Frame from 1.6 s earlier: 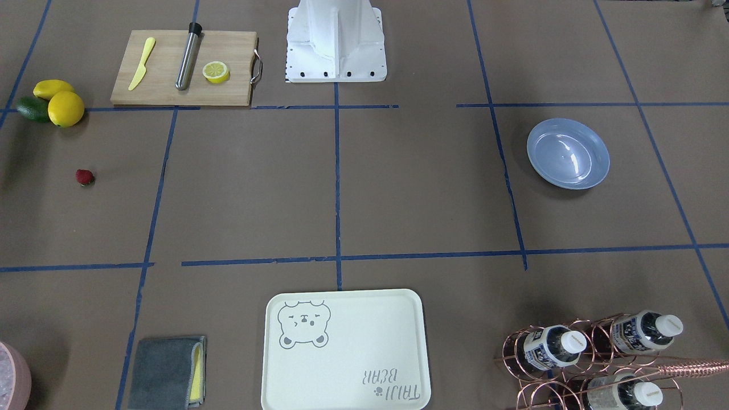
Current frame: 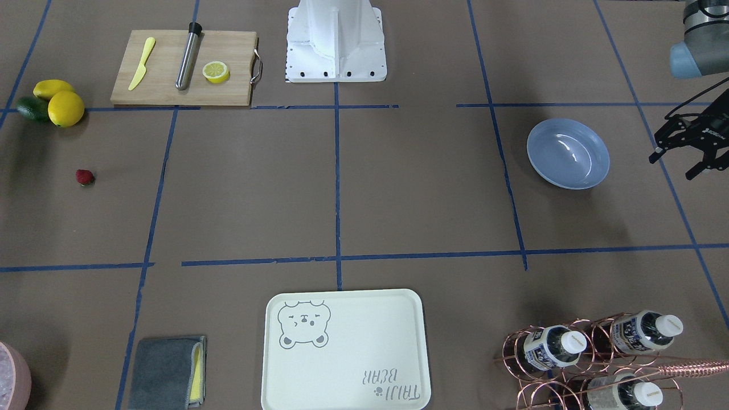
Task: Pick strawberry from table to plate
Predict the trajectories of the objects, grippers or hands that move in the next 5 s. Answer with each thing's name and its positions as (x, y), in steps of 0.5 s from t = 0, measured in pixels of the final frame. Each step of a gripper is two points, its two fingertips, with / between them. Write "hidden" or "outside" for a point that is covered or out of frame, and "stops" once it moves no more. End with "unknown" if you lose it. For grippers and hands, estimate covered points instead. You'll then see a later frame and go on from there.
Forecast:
blue plate: (568, 154) (568, 154) (568, 154) (544, 158) (520, 162) (490, 165) (437, 167) (384, 168) (334, 170) stops
robot's left gripper: (688, 178)/(652, 162) (650, 166)/(628, 157) (619, 165)/(599, 157) (609, 164)/(592, 158) (590, 162)/(588, 162) (520, 181)/(519, 181) (403, 183)/(401, 183) (373, 177)/(371, 176) (375, 177)/(373, 176) (382, 179)/(368, 174) (448, 189)/(409, 175)

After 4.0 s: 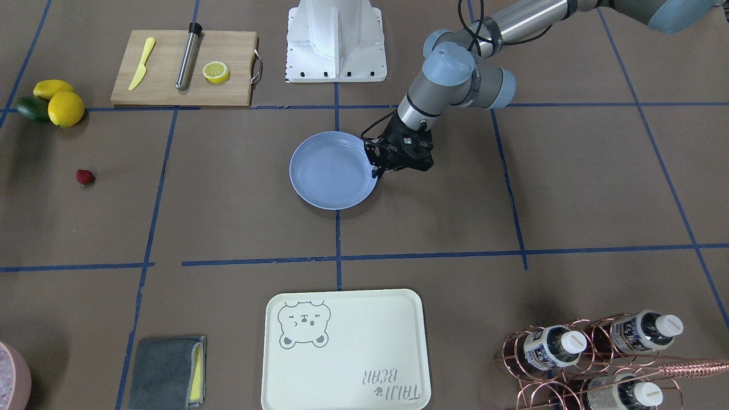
robot's left gripper: (375, 177)/(373, 176) (381, 178)/(369, 175) (439, 188)/(401, 175) (642, 213)/(589, 194) outside outside outside stops
robot's right gripper: outside outside outside outside outside (24, 162)/outside (55, 157)/(7, 167) (82, 161)/(37, 169) (97, 173)/(56, 180) (100, 175)/(63, 181) (102, 177)/(70, 183)

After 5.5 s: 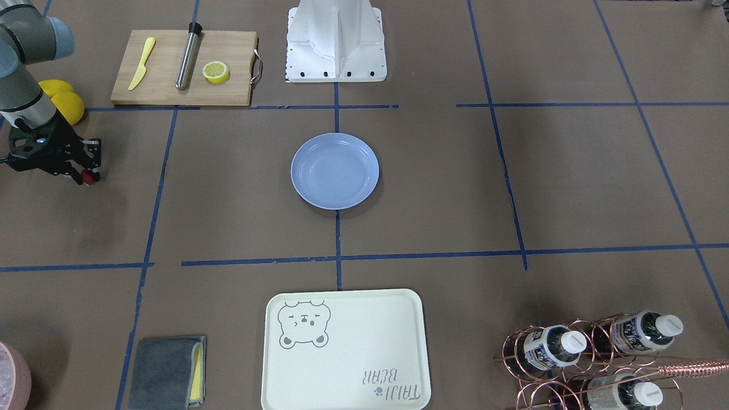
red strawberry: (87, 177) (165, 176) (244, 175) (323, 174) (333, 174) stops
robot's right gripper: (98, 180)/(84, 183) (149, 179)/(134, 182) (267, 172)/(252, 173) (337, 180)/(323, 179) (345, 179)/(331, 179) (342, 179)/(329, 178) (346, 177)/(326, 176) (335, 188)/(293, 187) (128, 241)/(71, 250) outside outside

